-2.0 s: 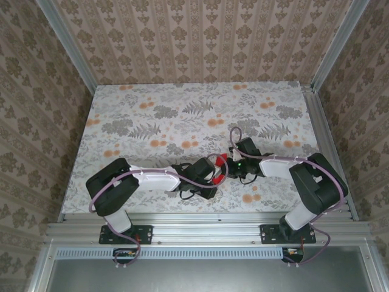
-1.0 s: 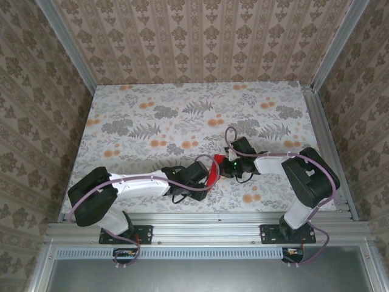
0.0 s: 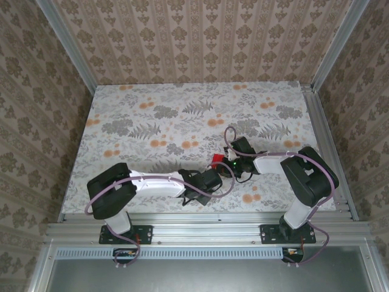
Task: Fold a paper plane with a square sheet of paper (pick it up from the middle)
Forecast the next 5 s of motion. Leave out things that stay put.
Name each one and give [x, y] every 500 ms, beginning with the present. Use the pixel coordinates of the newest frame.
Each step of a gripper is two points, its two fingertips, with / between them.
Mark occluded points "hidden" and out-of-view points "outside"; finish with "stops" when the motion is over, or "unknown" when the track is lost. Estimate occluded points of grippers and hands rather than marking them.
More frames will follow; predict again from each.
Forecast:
robot's left gripper: [202, 192]/[204, 193] [202, 192]/[203, 193] [200, 190]/[201, 192] [199, 190]/[201, 192] [199, 190]/[201, 192] [199, 190]/[201, 191] [200, 190]/[201, 191] [200, 190]/[201, 191] [200, 190]/[201, 191] [200, 190]/[201, 192] [199, 178]/[202, 180]

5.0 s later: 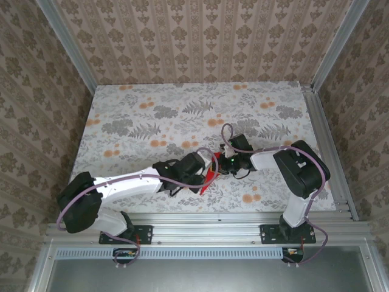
robot's left gripper: [200, 178]/[202, 180] [202, 185]/[202, 185] [206, 187]/[206, 187] [208, 191]/[208, 191] [209, 196]/[209, 196] [207, 197]/[207, 197] [210, 185]/[210, 185] [210, 188]/[211, 188] [210, 188]/[210, 188] [209, 188]/[209, 188] [206, 187]/[206, 187]

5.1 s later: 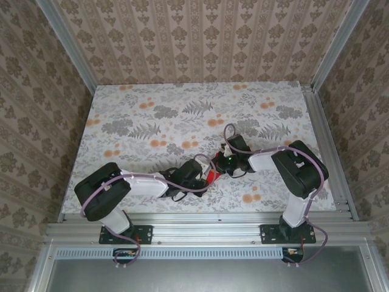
red paper plane: [213, 172] [214, 170] [215, 170] [214, 171] [212, 174] [210, 176] [205, 178] stops
robot's left gripper: [206, 187]/[206, 187] [204, 187]/[204, 187] [202, 190]/[202, 190] [197, 192]/[200, 194] [198, 184]/[204, 188] [199, 184]/[200, 184] [195, 185]/[195, 185] stops
robot's right gripper: [209, 167]/[210, 168] [211, 160]/[212, 160] [220, 146]/[220, 147] [223, 144]/[226, 146] [227, 156]/[232, 160] [219, 172]/[225, 176] [206, 178]/[213, 182] [201, 181]/[208, 186] [199, 182]/[205, 185] [200, 182]/[204, 184] [202, 185]/[203, 185]

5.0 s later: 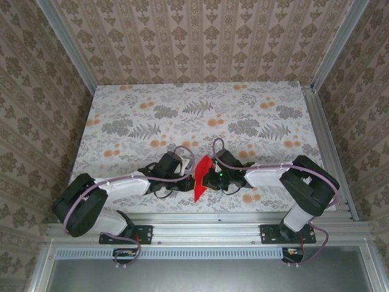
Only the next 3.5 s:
red paper plane: [203, 176] [205, 166] [206, 160] stops
robot's left gripper: [194, 185]/[194, 185] [189, 181]/[194, 181] [178, 174]/[186, 174] [174, 175]/[182, 174] [175, 176]/[183, 176] [170, 155]/[183, 156] [130, 145]/[152, 145] [117, 143]/[138, 142]
robot's right gripper: [202, 185]/[203, 185] [207, 176]/[207, 176] [210, 167]/[212, 166] [211, 168]/[215, 168] [210, 169]/[213, 168] [210, 156]/[218, 154] [233, 146]/[252, 142] [258, 139]/[279, 140]

